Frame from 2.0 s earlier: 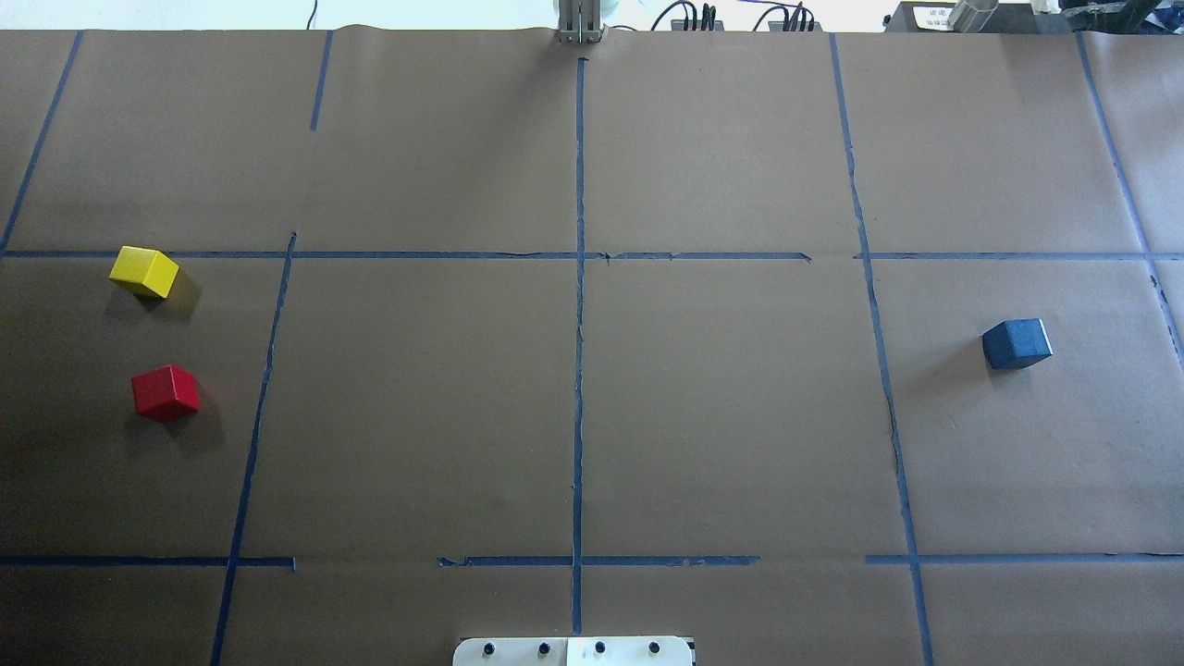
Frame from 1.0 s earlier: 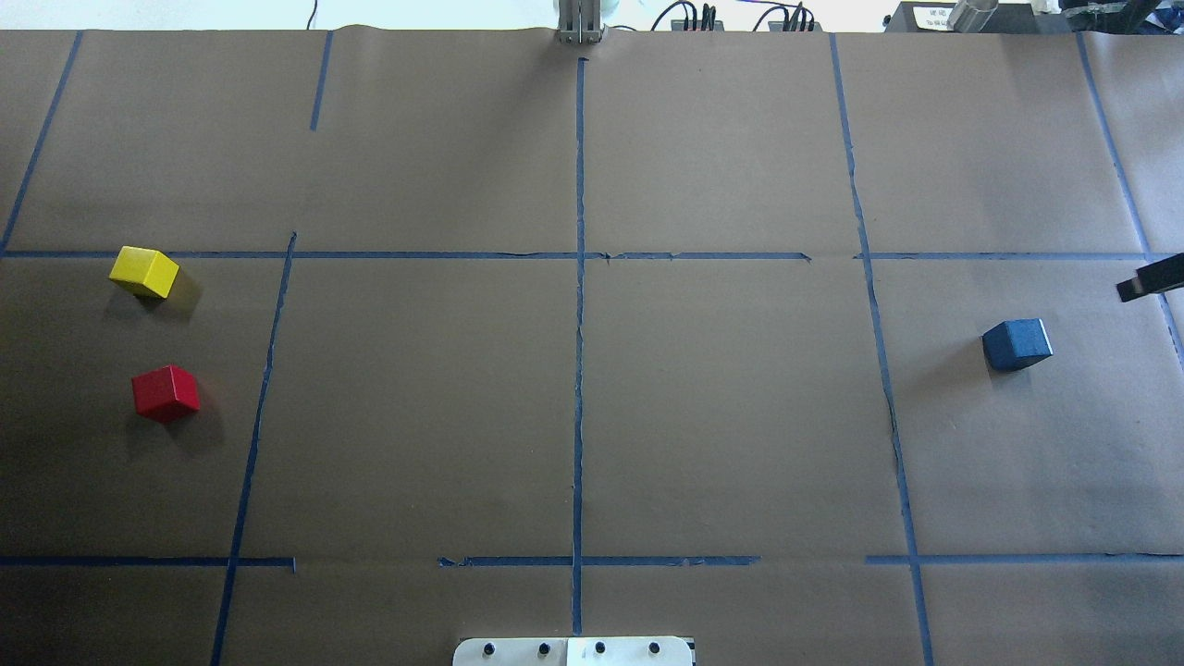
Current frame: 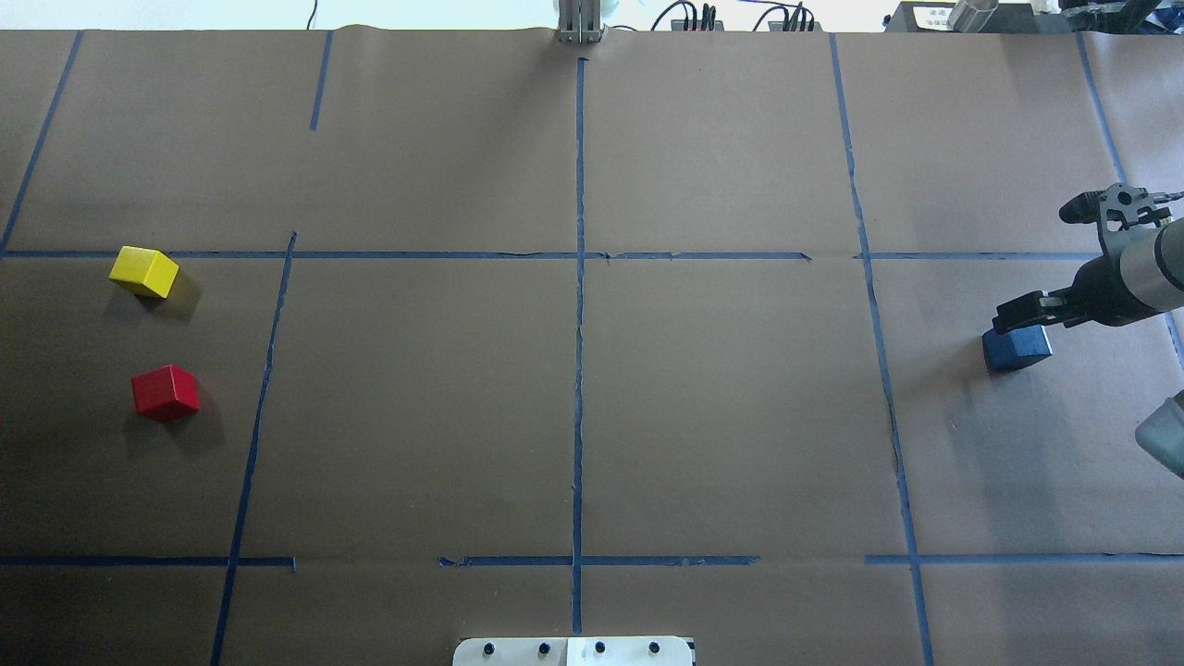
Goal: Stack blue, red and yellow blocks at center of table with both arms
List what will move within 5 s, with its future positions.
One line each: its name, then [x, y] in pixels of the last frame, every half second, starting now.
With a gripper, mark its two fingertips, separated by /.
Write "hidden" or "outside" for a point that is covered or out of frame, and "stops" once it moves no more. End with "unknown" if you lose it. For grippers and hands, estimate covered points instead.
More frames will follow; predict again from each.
blue block: [1016, 344] [1016, 344] [997, 330] [969, 308] [791, 297] [637, 319] [593, 336] [575, 342] stops
robot's right gripper: [993, 328]/[1056, 322] [991, 351]/[1054, 341] [996, 356]/[1033, 350] [945, 326]/[980, 320] [762, 309]/[800, 305] [594, 330]/[634, 331] [554, 351]/[593, 353] [541, 345]/[602, 348] [583, 281]/[656, 283] [795, 199]/[866, 186] [1084, 219]/[1147, 188]

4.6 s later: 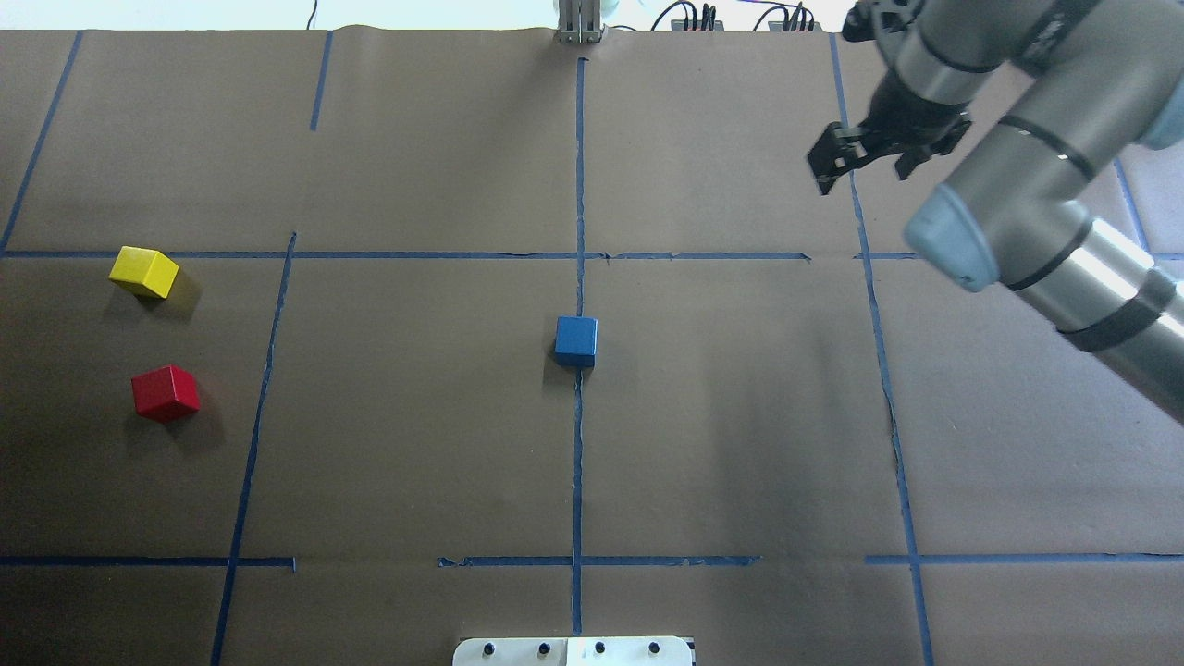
red block: [166, 392] [166, 392] [166, 392] [166, 392] [166, 392] [166, 392] [166, 392] [186, 387] [263, 368] [341, 349] [441, 325]
robot's left gripper: outside outside outside outside/[36, 307] [77, 387]/[154, 360] [120, 390]/[194, 363] [129, 391]/[198, 366] [153, 406]/[202, 390] [177, 413]/[219, 400] [294, 369]/[337, 361] [437, 323]/[480, 321]
robot's right gripper: [823, 194]/[894, 180] [1121, 230]/[1182, 198] outside outside outside outside outside outside outside stops

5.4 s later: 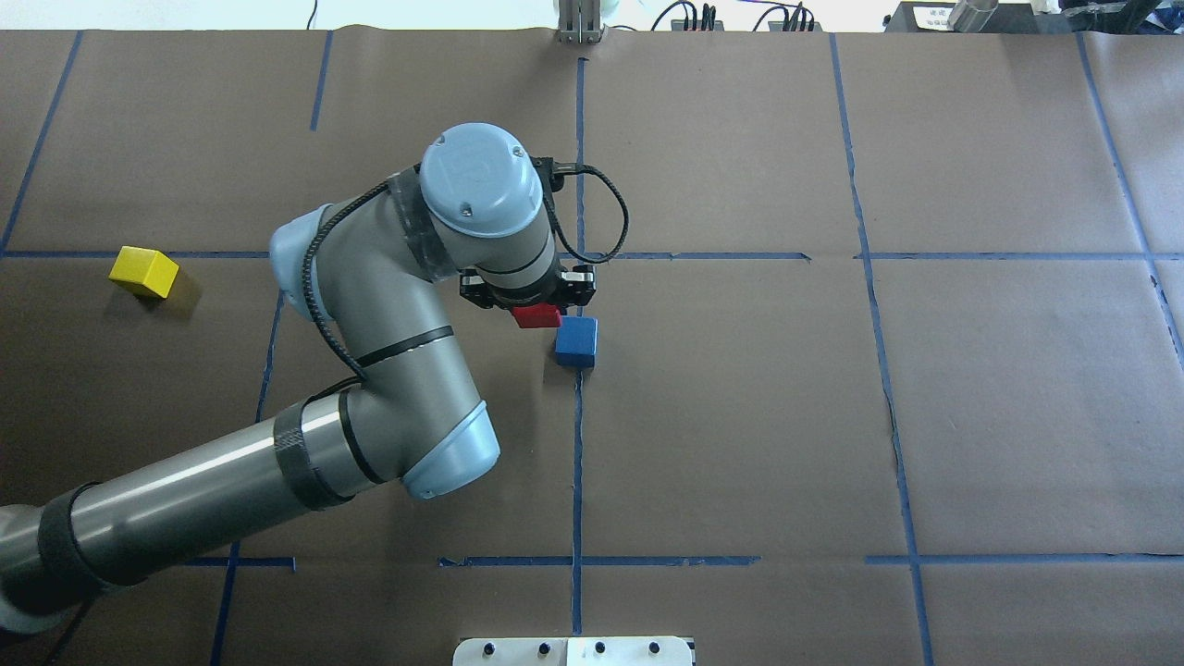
red block: [535, 303] [568, 324] [573, 344] [572, 330] stops
robot's left gripper: [516, 310]/[559, 309] [548, 329]/[590, 330] [555, 347]/[596, 349] [553, 337]/[594, 339] [550, 326]/[590, 329] [555, 325]/[596, 328] [555, 327]/[596, 330] [553, 328]/[599, 330] [543, 310]/[604, 312] [391, 258]/[463, 265] [136, 252]/[204, 268]

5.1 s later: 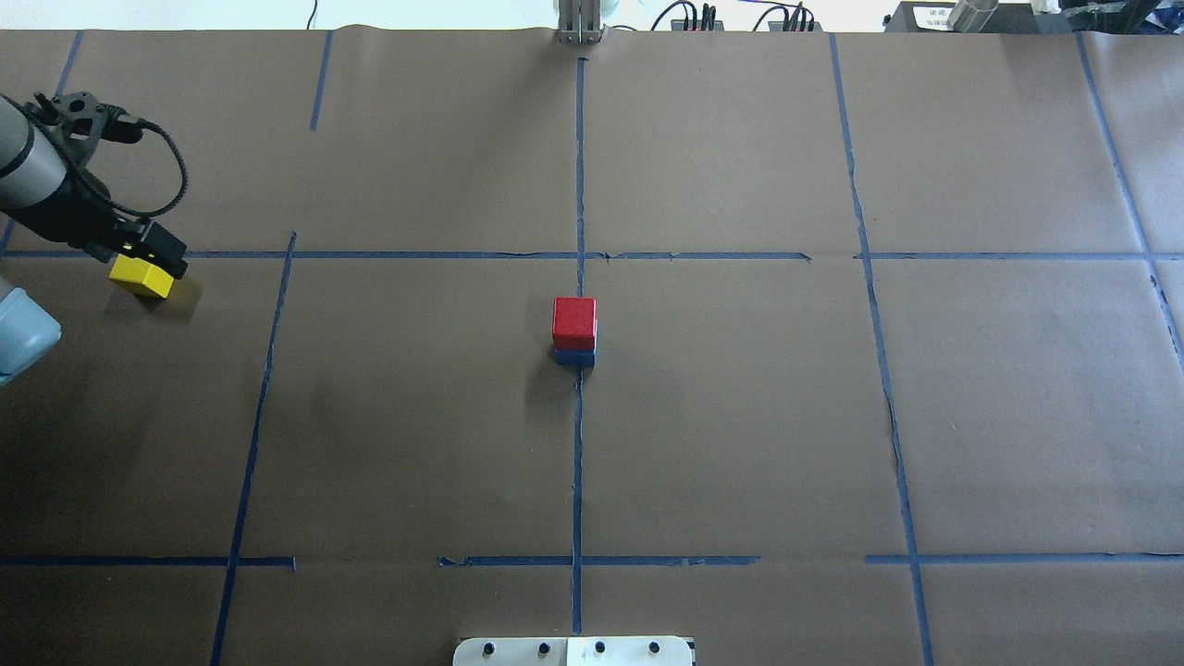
yellow block: [144, 272] [144, 272] [144, 272] [144, 272] [144, 272] [155, 268] [219, 218] [342, 246] [470, 279] [568, 306] [570, 307]
robot's left gripper: [122, 256]/[190, 272] [89, 274]/[152, 289] [93, 273]/[156, 286] [104, 263]/[167, 275] [116, 272]/[175, 284] [143, 278]/[180, 286] [210, 232]/[251, 237] [404, 273]/[448, 277] [528, 309]/[573, 310] [547, 320]/[592, 322] [548, 321]/[592, 323]

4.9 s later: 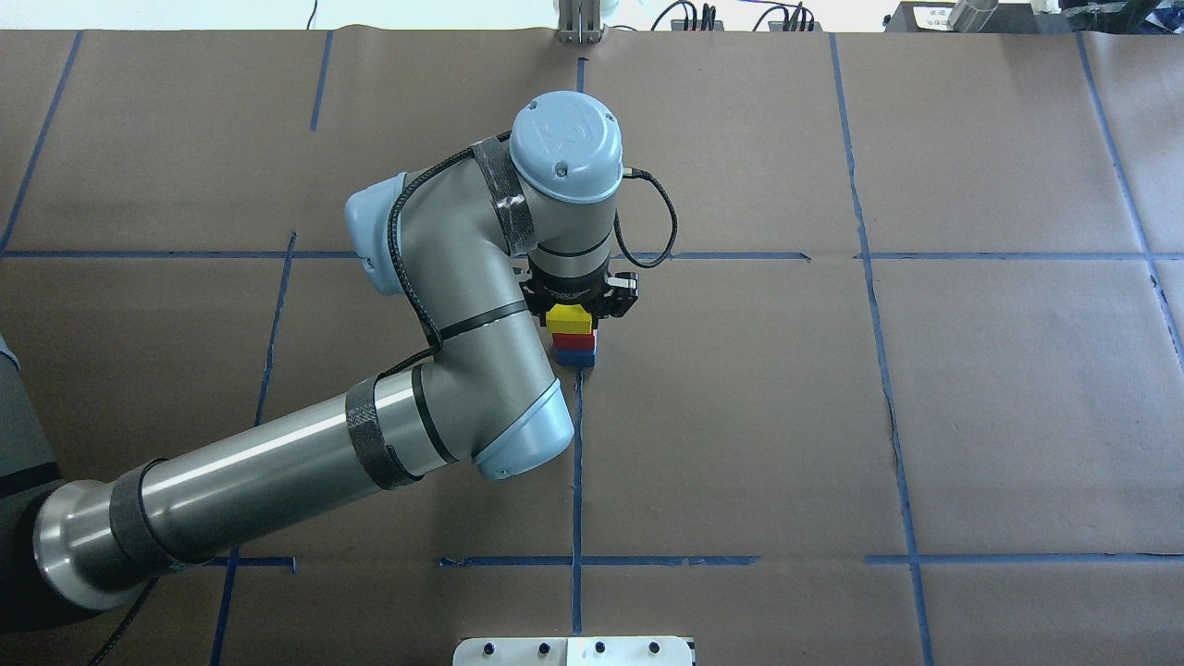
robot's left gripper: [548, 321]/[592, 323] [550, 321]/[595, 323] [551, 320]/[596, 323] [538, 312]/[613, 315] [503, 262]/[581, 263] [343, 202]/[416, 215] [149, 180]/[213, 203] outside outside outside outside

